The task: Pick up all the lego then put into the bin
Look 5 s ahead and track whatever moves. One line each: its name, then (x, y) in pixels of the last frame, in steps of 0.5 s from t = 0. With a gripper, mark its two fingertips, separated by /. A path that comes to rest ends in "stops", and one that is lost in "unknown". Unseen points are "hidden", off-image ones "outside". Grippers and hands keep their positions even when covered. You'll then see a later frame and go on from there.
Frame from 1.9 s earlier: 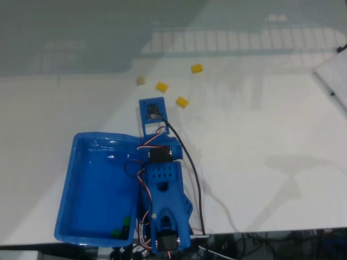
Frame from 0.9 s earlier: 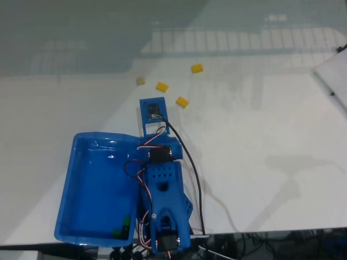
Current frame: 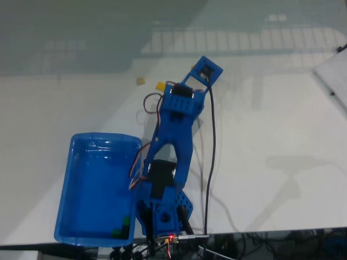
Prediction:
gripper: (188, 109)/(172, 95) (189, 105)/(174, 93) (189, 107)/(174, 96) (190, 106)/(175, 95) (189, 107)/(176, 97) (190, 106)/(184, 102) (181, 87)/(175, 83) (96, 129)/(88, 131) (98, 165)/(87, 173) (102, 140)/(70, 151) (171, 80)/(143, 72)

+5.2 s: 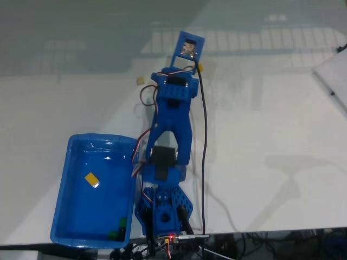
gripper: (184, 83)/(158, 73) (180, 91)/(159, 78) (173, 90)/(154, 79) (171, 90)/(155, 83) (170, 91)/(162, 88) (168, 86)/(162, 83) (106, 103)/(97, 103) (98, 172)/(90, 178) (102, 151)/(73, 168) (139, 74)/(112, 79) (155, 73)/(131, 77)

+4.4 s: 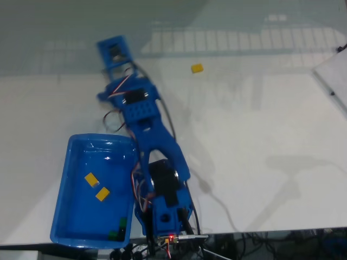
yellow lego brick: (102, 194) (102, 194) (102, 194) (102, 194) (102, 194) (102, 194) (102, 194) (102, 194) (102, 194) (102, 201) (102, 201)
small tan lego brick: hidden hidden hidden hidden hidden hidden hidden (124, 63) (85, 140) hidden (114, 174)
gripper: (130, 82)/(102, 89) (156, 71)/(132, 75) (151, 78)/(128, 81) (150, 79)/(129, 81) (150, 79)/(134, 81) (151, 80)/(142, 81) (151, 80)/(147, 81) (130, 64)/(126, 64) (90, 135)/(86, 138) (101, 163)/(78, 186) (148, 73)/(119, 81)

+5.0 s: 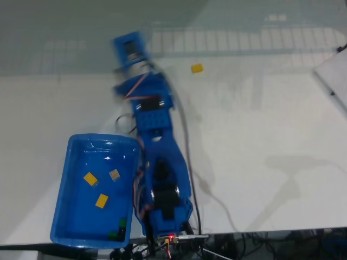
gripper: (148, 73)/(119, 81) (205, 72)/(178, 65) (203, 66)/(185, 47) (198, 66)/(187, 47) (200, 73)/(191, 57) (198, 70)/(192, 60) (198, 71)/(195, 67) (197, 71)/(195, 68) (185, 78)/(182, 75) (157, 56)/(153, 54) (87, 118)/(83, 119)

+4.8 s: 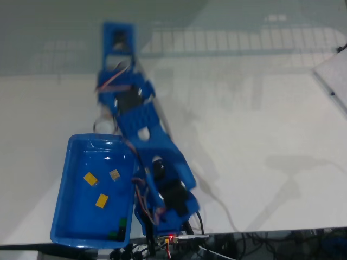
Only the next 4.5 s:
yellow lego brick: hidden (81, 166) (94, 190) stops
gripper: (114, 78)/(109, 77) (89, 166)/(85, 169) (92, 169)/(74, 182) (110, 101)/(87, 105) (172, 100)/(171, 100) (174, 129)/(174, 129) (171, 145)/(171, 145) stops

